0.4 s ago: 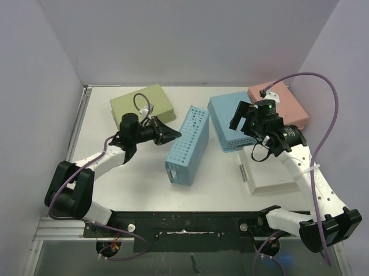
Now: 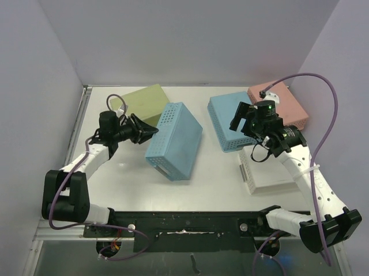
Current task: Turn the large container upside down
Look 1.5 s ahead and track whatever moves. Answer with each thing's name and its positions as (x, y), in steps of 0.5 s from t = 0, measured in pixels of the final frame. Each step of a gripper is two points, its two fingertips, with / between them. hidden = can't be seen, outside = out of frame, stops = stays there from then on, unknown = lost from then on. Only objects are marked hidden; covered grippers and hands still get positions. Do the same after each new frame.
large blue perforated basket: (174, 142) (181, 145) (176, 154) (176, 154)
robot's left gripper: (155, 134)/(158, 130) (147, 140)/(160, 135) (124, 127)/(141, 123) (103, 110)/(123, 103)
robot's right gripper: (232, 123)/(254, 130) (229, 126)/(250, 131) (232, 122)/(254, 127) (263, 101)/(287, 111)

